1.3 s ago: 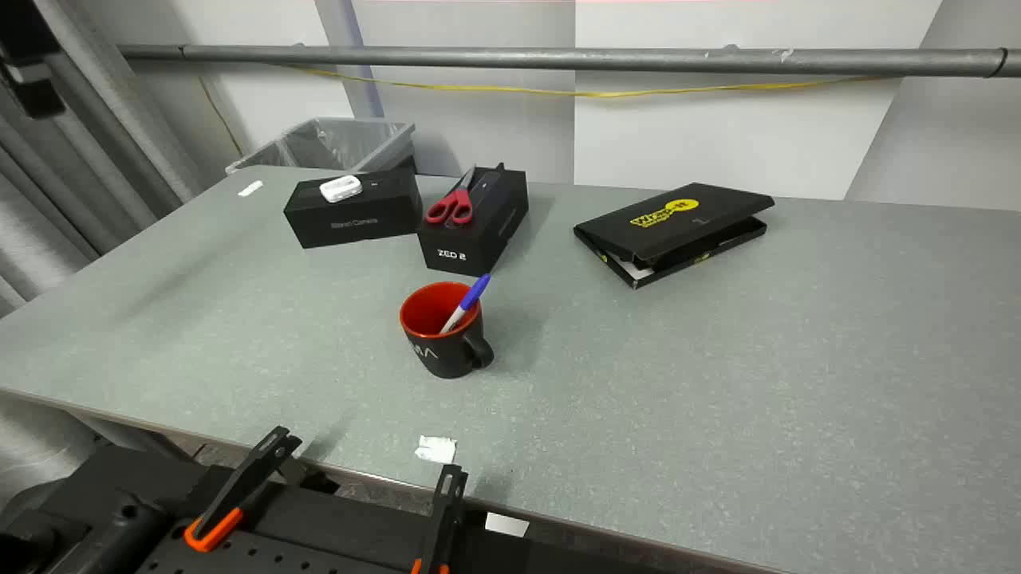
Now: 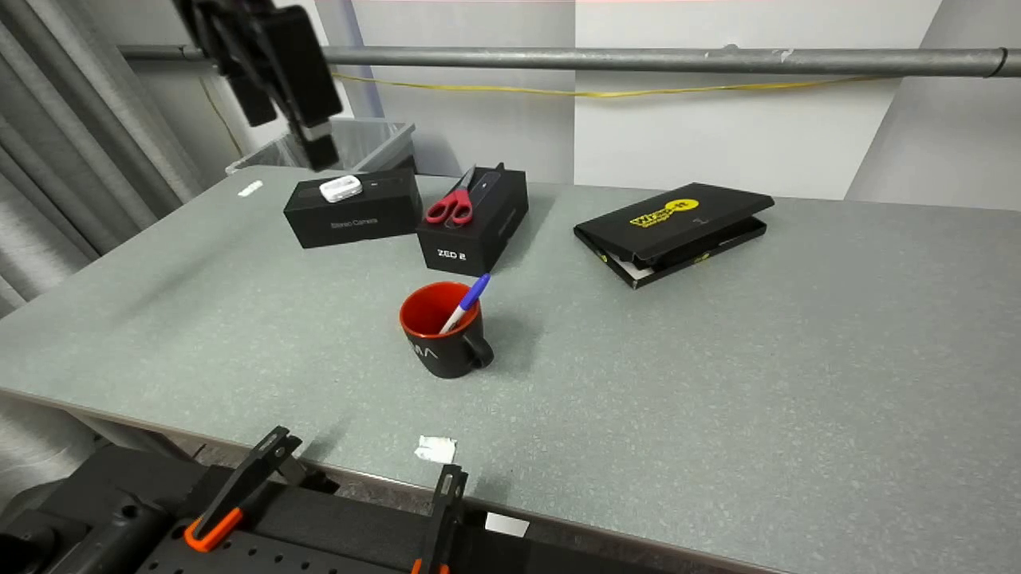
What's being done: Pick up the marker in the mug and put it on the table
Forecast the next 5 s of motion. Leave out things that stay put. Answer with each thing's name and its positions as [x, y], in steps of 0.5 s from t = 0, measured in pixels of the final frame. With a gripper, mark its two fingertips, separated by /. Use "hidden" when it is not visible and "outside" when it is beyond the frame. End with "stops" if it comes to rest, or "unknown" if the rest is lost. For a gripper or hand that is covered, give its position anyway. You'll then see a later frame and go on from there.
white marker with blue cap: [458, 314] [458, 314] [458, 314] [458, 314] [458, 314] [458, 314] [458, 314] [457, 318] [448, 316] [408, 294] [368, 271]
black robot gripper: [263, 123]/[324, 166] [307, 123]/[364, 167] [360, 138]/[416, 180] [418, 205]/[468, 246] [443, 244]/[489, 285] [453, 261]/[497, 302] [465, 278]/[503, 316] [479, 293]/[493, 305] [471, 283]/[482, 292] [435, 263]/[446, 272] [400, 242]/[410, 251]

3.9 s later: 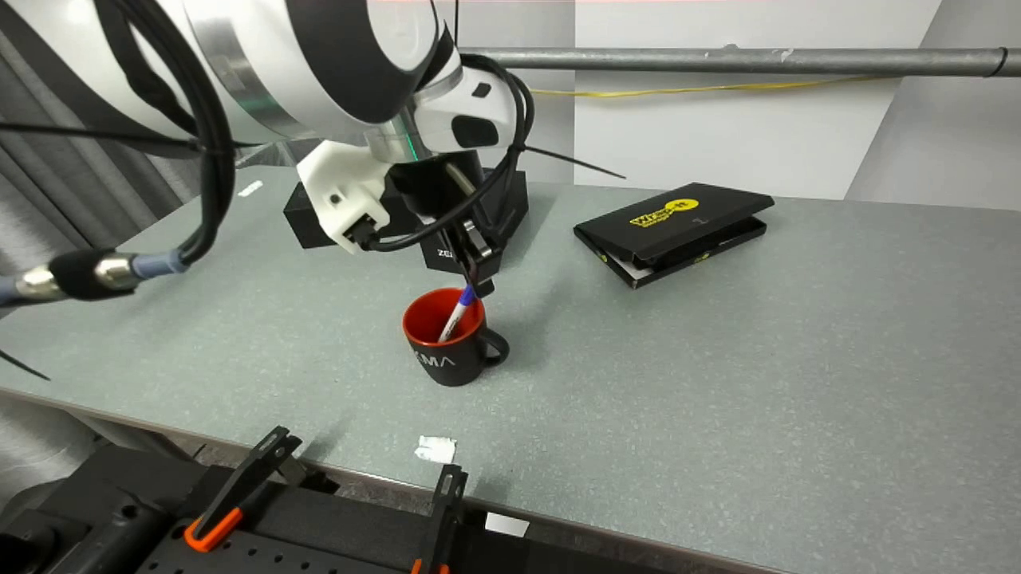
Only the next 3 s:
white marker with blue cap: [453, 319] [413, 297] [374, 274] [339, 256] [378, 298] [397, 322] [399, 327]
black robot gripper: [475, 285]/[487, 295] [440, 265]/[451, 274] [405, 245]/[415, 254] [374, 229]/[384, 237] [409, 267]/[418, 275] [414, 271]/[438, 288] [400, 256]/[441, 284]

